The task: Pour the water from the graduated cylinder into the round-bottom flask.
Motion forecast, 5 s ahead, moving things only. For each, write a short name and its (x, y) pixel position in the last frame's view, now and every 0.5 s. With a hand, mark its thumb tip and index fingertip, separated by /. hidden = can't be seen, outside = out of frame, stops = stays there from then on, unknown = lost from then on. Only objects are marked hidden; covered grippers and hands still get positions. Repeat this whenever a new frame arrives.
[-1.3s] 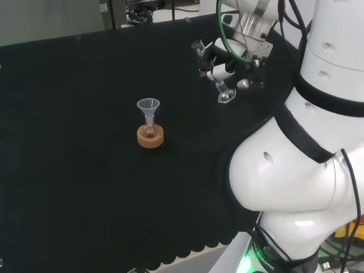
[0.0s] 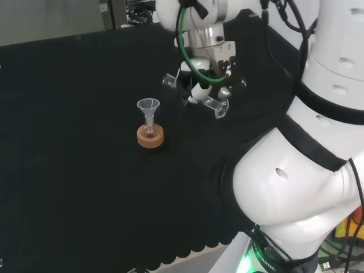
clear graduated cylinder: (195, 94) (192, 101) (189, 100) (186, 97) (182, 96) (182, 95) (185, 95) (187, 94) stops
five-fingered robot hand: (186, 103)/(180, 89) (184, 111)/(178, 96) (181, 110)/(174, 96) (180, 109)/(171, 96) (177, 108)/(167, 96) (177, 107)/(167, 95) (180, 107)/(169, 95) (182, 106)/(171, 95) stops

